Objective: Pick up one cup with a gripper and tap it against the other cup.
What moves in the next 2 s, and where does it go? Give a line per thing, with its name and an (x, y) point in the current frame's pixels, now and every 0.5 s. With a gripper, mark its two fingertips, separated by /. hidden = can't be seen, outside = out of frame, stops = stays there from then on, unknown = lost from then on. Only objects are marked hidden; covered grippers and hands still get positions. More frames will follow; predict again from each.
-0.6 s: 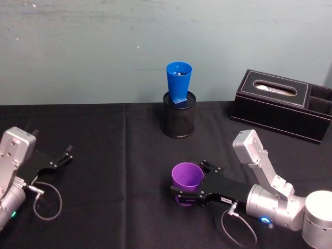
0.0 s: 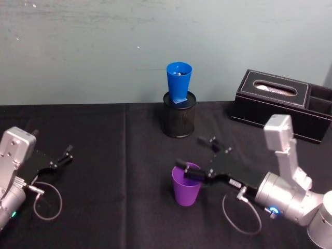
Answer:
robot's right gripper: (181, 158)/(202, 136) (214, 134)/(242, 123) (222, 141)/(250, 134) stops

